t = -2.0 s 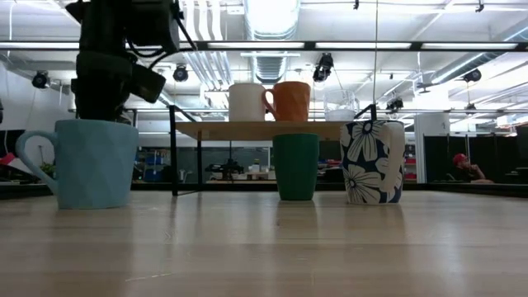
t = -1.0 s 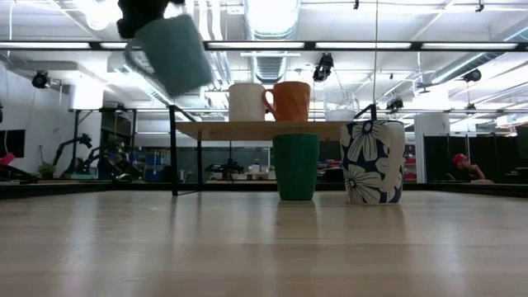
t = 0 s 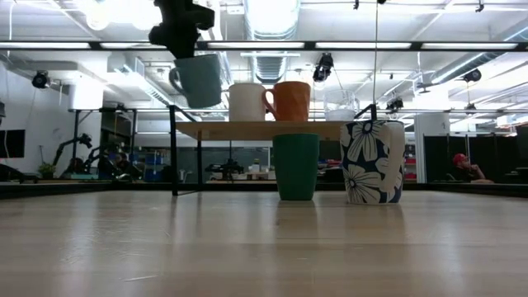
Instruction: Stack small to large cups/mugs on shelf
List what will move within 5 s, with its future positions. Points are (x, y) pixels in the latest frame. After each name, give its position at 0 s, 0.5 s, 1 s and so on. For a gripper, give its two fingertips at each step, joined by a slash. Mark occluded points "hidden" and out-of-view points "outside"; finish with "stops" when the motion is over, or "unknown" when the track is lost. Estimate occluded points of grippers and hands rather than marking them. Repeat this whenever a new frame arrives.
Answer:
light blue mug: (197, 81) (203, 92) (208, 99) (212, 100) (210, 100) (210, 100) (206, 102) stops
robot's left gripper: (192, 73)/(192, 73) (201, 83)/(201, 83) (204, 95)/(204, 95) (208, 96)/(209, 96) (206, 98)/(208, 98) (203, 97)/(207, 97) (200, 89)/(204, 91) (205, 67)/(211, 67) outside outside outside
robot's right gripper: (387, 1)/(381, 4) (392, 0)/(385, 4) outside/(383, 2) outside/(383, 0) outside outside outside outside (384, 36)/(383, 39) (350, 49)/(358, 55) (318, 79)/(318, 85)

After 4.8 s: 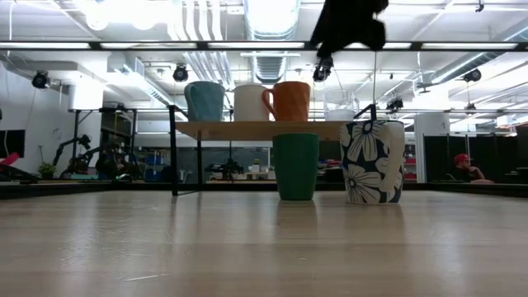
dark green cup: (295, 167) (295, 167) (299, 145) (303, 123) (306, 101) (317, 99) (329, 98) stops
robot's right gripper: (313, 48)/(319, 58) (308, 92)/(306, 95) (294, 130)/(291, 129) (293, 134)/(293, 134) (311, 76)/(311, 76) (320, 50)/(320, 50) (334, 78)/(334, 78) (331, 76)/(331, 76) (332, 75)/(330, 74) (320, 19)/(320, 14) outside

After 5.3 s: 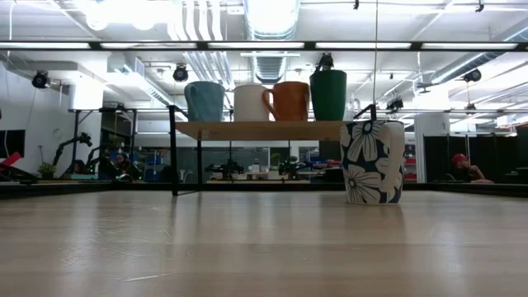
robot's right gripper: outside outside (404, 11)/(408, 26) (427, 95)/(433, 105) (421, 144)/(427, 151) (392, 137)/(401, 143) (385, 149)/(395, 153) (385, 155)/(394, 158) (376, 152)/(387, 155) (364, 134)/(374, 137) (352, 129)/(362, 133)

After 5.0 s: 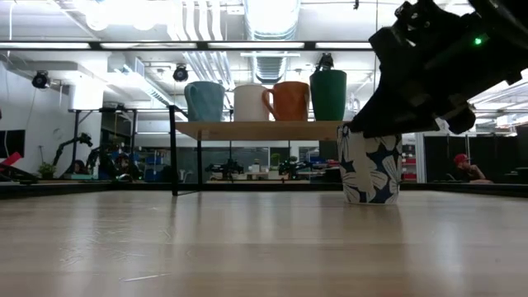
blue and white floral mug: (370, 163) (369, 163) (368, 163) (365, 163) (364, 163) (364, 163) (364, 163) (359, 163) (351, 163) (337, 163) (315, 138)
robot's right gripper: (352, 129)/(362, 133) (348, 136)/(358, 139) (336, 156)/(343, 158) (330, 163)/(337, 164) (320, 153)/(331, 154) (326, 151)/(335, 149) (331, 149)/(341, 147) (311, 146)/(322, 145) (315, 154)/(317, 154) (307, 146)/(307, 146) (286, 114)/(286, 114)

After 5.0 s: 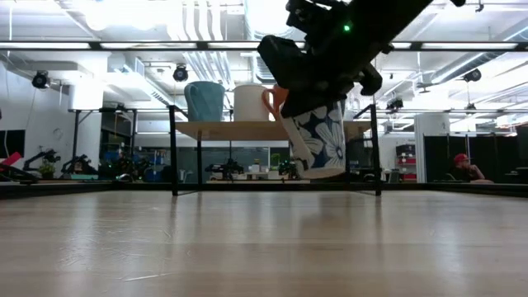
blue and white floral mug: (315, 138) (301, 108) (286, 86) (277, 86) (272, 90) (275, 93) (275, 93) (273, 95) (269, 96) (261, 97) (262, 97)
robot's right gripper: (286, 114)/(286, 114) (270, 79)/(270, 79) (251, 63)/(251, 63) (247, 62)/(247, 62) (249, 72)/(249, 72) (252, 82)/(252, 82) (253, 89)/(253, 89) (250, 92)/(250, 92) (246, 88)/(246, 88) (240, 82)/(240, 82) (242, 86)/(243, 86)

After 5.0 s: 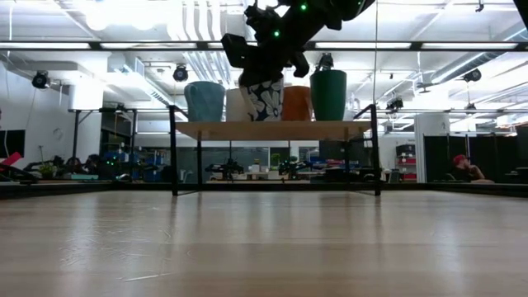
robot's left gripper: outside outside outside outside outside outside outside (118, 25)/(110, 11) (132, 76)/(128, 62) (133, 71)/(129, 57) (110, 112)/(97, 98)
robot's right gripper: (242, 86)/(243, 86) (240, 85)/(243, 85) (248, 90)/(251, 89) (253, 84)/(257, 83) (291, 17)/(296, 17) outside (351, 13)/(351, 17) (379, 98)/(379, 101) (406, 131)/(404, 133) (410, 147)/(409, 147) (422, 178)/(421, 176)

